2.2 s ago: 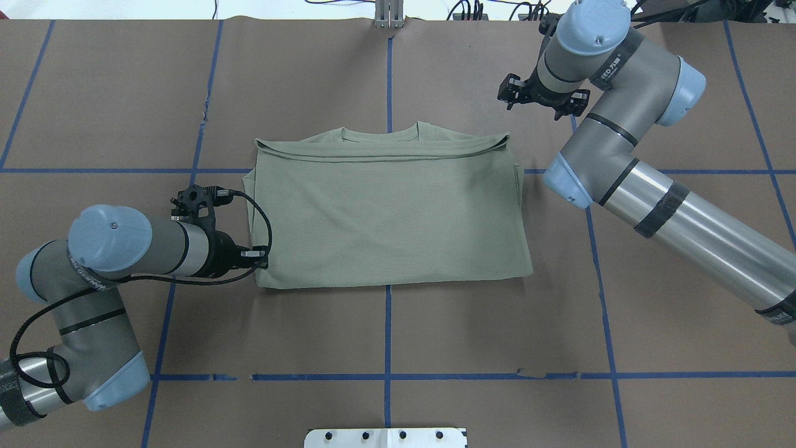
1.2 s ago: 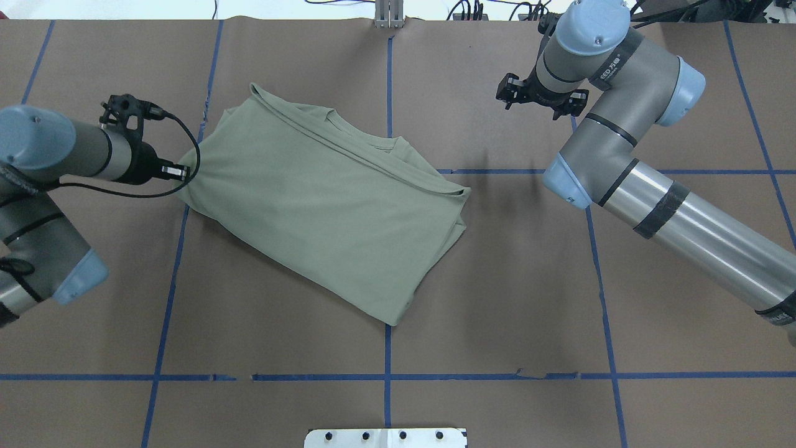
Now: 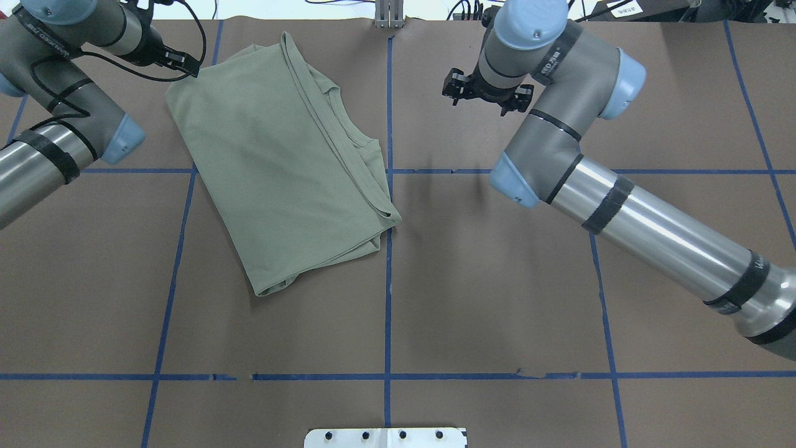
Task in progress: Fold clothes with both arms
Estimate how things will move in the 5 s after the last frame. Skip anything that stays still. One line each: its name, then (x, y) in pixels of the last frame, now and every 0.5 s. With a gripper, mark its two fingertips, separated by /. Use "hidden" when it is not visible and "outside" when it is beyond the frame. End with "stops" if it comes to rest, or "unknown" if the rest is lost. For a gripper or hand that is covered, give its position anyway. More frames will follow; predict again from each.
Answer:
olive green shirt: (276, 163) (276, 163) (276, 163) (276, 163) (276, 163) (276, 163) (276, 163) (276, 163) (280, 162) (332, 178) (365, 200)
robot's right gripper: (456, 102)/(499, 111) (388, 113)/(430, 124) (365, 129)/(402, 137) (357, 137)/(392, 143) (357, 142)/(388, 147) (361, 144)/(384, 148) (363, 146)/(383, 149) (370, 148)/(371, 148) (376, 141)/(378, 141) (428, 170)/(429, 170) (452, 226)/(454, 226)

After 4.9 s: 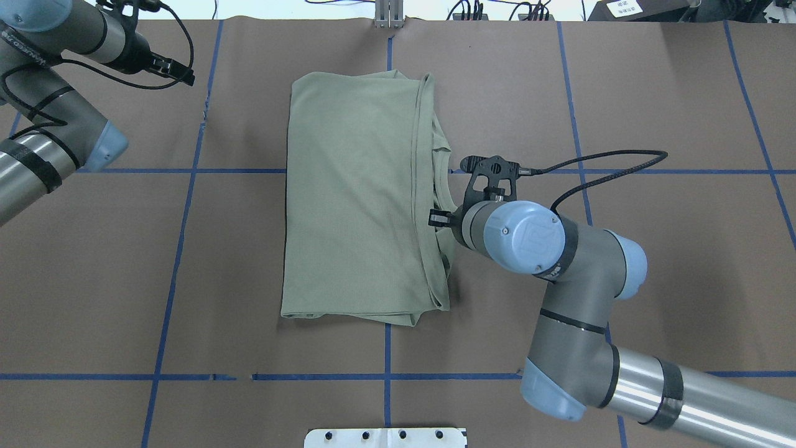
robot's right gripper: (451, 216)/(453, 216) (458, 236)/(461, 236) (457, 203)/(488, 206) (402, 194)/(449, 195) (400, 226)/(444, 221) (415, 239)/(458, 230) (441, 242)/(483, 229) (496, 248)/(539, 231) (475, 219)/(519, 204) (423, 174)/(465, 165) (434, 170)/(475, 159)

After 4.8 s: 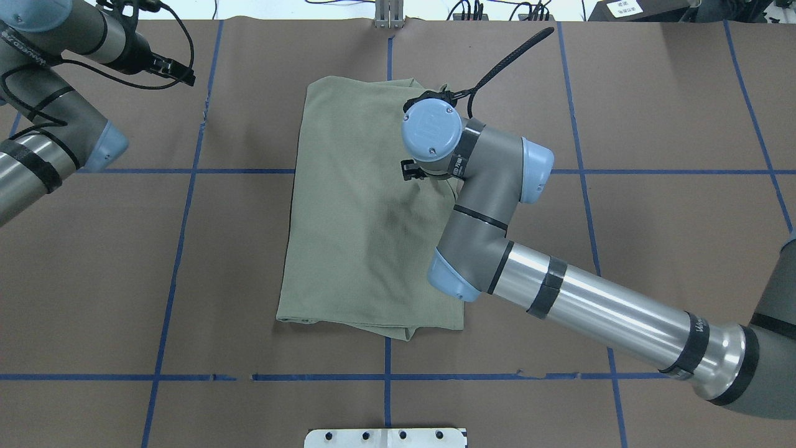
robot's left gripper: (156, 69)/(194, 82) (157, 70)/(194, 82) (160, 67)/(198, 80) (188, 102)/(225, 109) (212, 185)/(249, 182) (243, 271)/(280, 259) (261, 294)/(292, 278) (273, 302)/(301, 286) (281, 315)/(309, 299) (296, 312)/(309, 304) (294, 312)/(308, 305)
robot's right gripper: (423, 169)/(465, 159) (455, 167)/(495, 153) (499, 143)/(539, 124) (477, 144)/(521, 139) (456, 196)/(502, 209) (427, 256)/(471, 278) (438, 275)/(476, 297) stops

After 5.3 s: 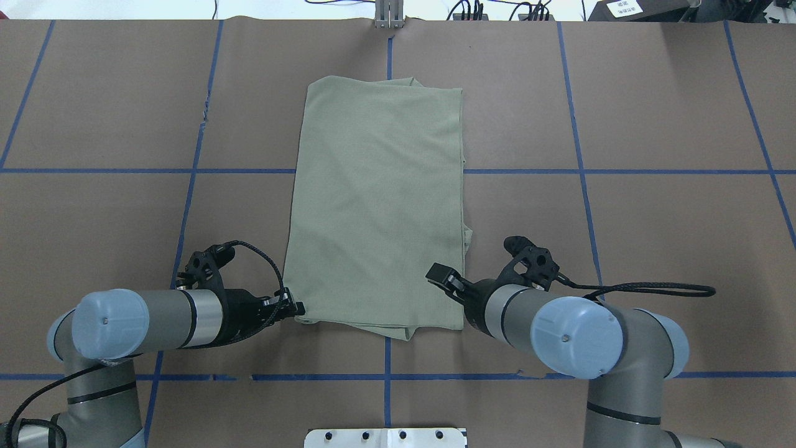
olive green shirt: (377, 208) (377, 208) (377, 208) (377, 208) (377, 208) (377, 208) (378, 207) (380, 220) (385, 254) (388, 257) (387, 237)
robot's left gripper: (303, 309)/(304, 308) (305, 309)/(306, 308) (305, 309)/(306, 308) (305, 309)/(306, 308) (304, 309)/(305, 309) (303, 309)/(305, 309) (305, 309)/(307, 309) (309, 321)/(310, 320) (299, 354)/(300, 353) (321, 287)/(323, 286) (321, 204)/(322, 204)
robot's right gripper: (433, 278)/(470, 305) (418, 284)/(452, 318) (412, 285)/(446, 319) (410, 287)/(443, 319) (409, 287)/(442, 319) (411, 293)/(429, 311) (412, 296)/(420, 306) (419, 299)/(421, 301) (438, 332)/(440, 335) (441, 290)/(444, 292) (428, 221)/(429, 223)

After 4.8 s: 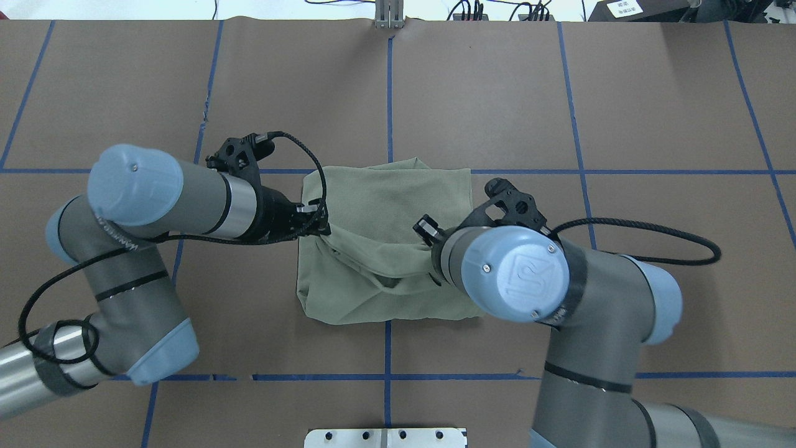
olive green shirt: (388, 243) (387, 233) (386, 228) (386, 225) stops
robot's left gripper: (327, 233)/(329, 233) (316, 185)/(317, 185) (306, 174)/(308, 174) (304, 172)/(313, 170) (258, 148)/(298, 147) (247, 144)/(287, 144) (246, 145)/(286, 144) (246, 145)/(286, 144) (266, 170)/(307, 169) (285, 196)/(327, 196) (291, 185)/(333, 185)
robot's right gripper: (438, 250)/(440, 252) (419, 202)/(421, 204) (421, 182)/(423, 183) (413, 164)/(430, 178) (389, 158)/(428, 185) (377, 221)/(420, 234) (410, 187)/(451, 195) (470, 116)/(511, 123) (485, 91)/(529, 93) stops

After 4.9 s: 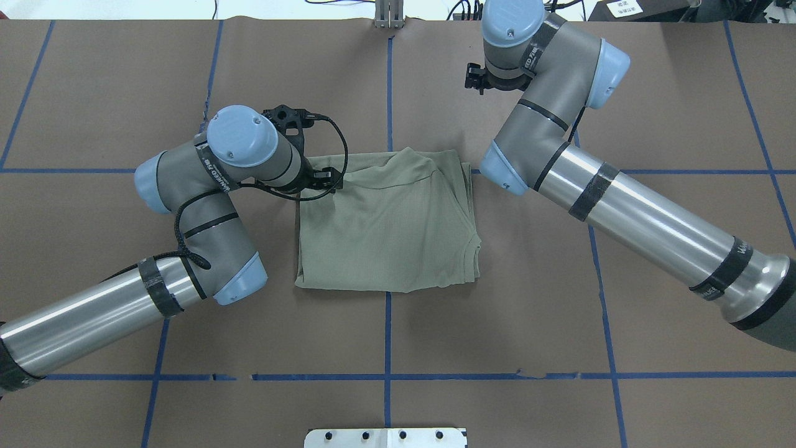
robot's left gripper: (291, 189)/(333, 189) (275, 163)/(317, 162) (239, 114)/(282, 113) (148, 58)/(194, 68) outside/(14, 40) outside outside outside stops
robot's right gripper: (483, 90)/(527, 93) (484, 91)/(528, 94) (488, 96)/(532, 98) (582, 77)/(629, 75) (733, 80)/(784, 68) outside outside outside stops

